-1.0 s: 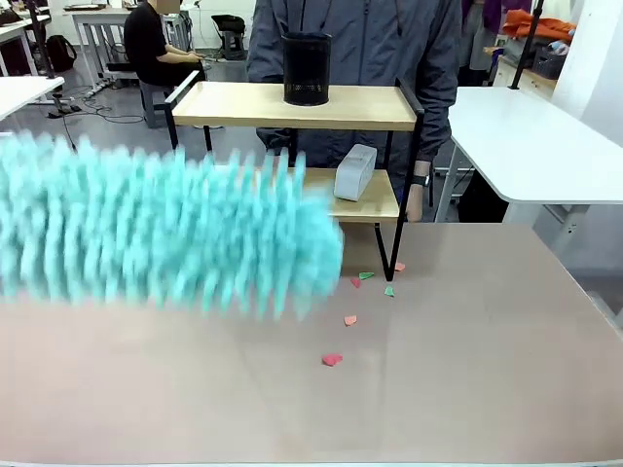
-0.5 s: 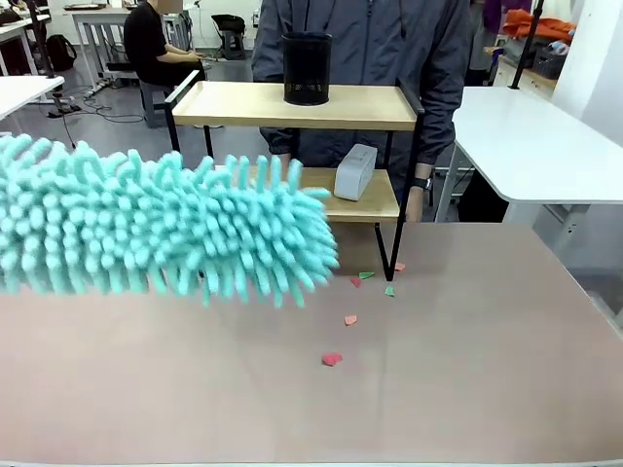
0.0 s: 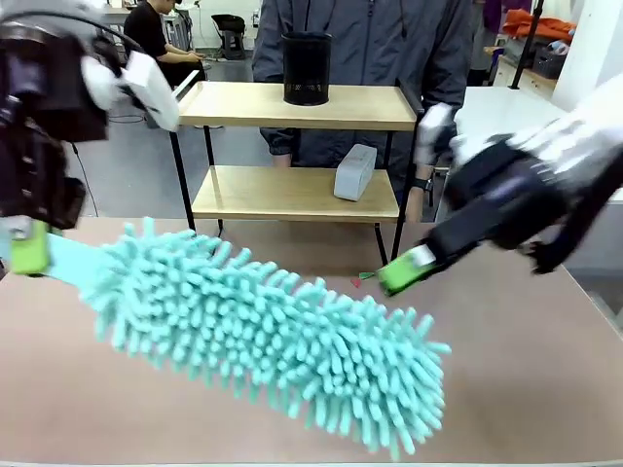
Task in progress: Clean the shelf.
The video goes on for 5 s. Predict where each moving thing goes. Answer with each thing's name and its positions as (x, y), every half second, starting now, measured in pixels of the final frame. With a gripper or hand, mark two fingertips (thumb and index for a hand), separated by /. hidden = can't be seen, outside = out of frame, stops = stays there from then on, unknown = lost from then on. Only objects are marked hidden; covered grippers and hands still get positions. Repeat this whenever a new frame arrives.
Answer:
turquoise microfiber duster: (237, 321) (236, 319) (257, 310) (256, 295) (260, 303) (263, 307) (271, 306) (288, 301) (343, 269) (500, 138) (574, 169)
robot's left gripper: (30, 273)/(40, 276) (61, 279)/(69, 281) (110, 281)/(115, 284) (114, 274)/(119, 277) (114, 281)/(119, 284) (115, 280)/(120, 283) (105, 271)/(128, 283) (99, 211)/(125, 232) outside outside outside
robot's right gripper: (386, 297)/(384, 283) (370, 309)/(367, 297) (341, 336)/(340, 329) (334, 346)/(334, 338) (326, 353)/(326, 351) (329, 356)/(330, 354) (330, 358)/(331, 356) (348, 349)/(350, 348) (413, 317)/(419, 316) (561, 150)/(573, 140) (607, 211)/(612, 201)

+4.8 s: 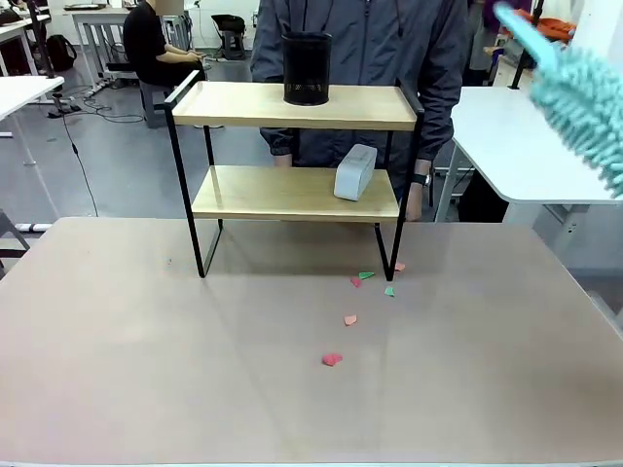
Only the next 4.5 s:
turquoise microfiber duster: (586, 105) (557, 266) (557, 264) (555, 257) (552, 254) (537, 233) (469, 54) (373, 21) (363, 24) (359, 23)
hand on the left: (291, 184)/(283, 196) (293, 183)/(285, 195) (297, 179)/(289, 191) (299, 177)/(291, 189) (300, 177)/(292, 189) (297, 178)/(289, 190) (284, 182)/(276, 194) (255, 187)/(247, 198) (249, 190)/(242, 202) (250, 189)/(242, 201)
hand on the right: (406, 217)/(410, 230) (413, 198)/(408, 205) (498, 211)/(466, 231) (502, 197)/(478, 202) (500, 194)/(476, 200) (489, 184)/(466, 191) (425, 105)/(413, 115) (358, 74)/(362, 86) (348, 77)/(352, 88) (342, 75)/(348, 87)
robot's right gripper: outside (563, 279)/(566, 270) (564, 277)/(567, 268) (563, 278)/(566, 269) (564, 292)/(575, 251) (572, 279)/(585, 236) outside (484, 277)/(484, 210) (553, 275)/(566, 201) (551, 276)/(563, 202)

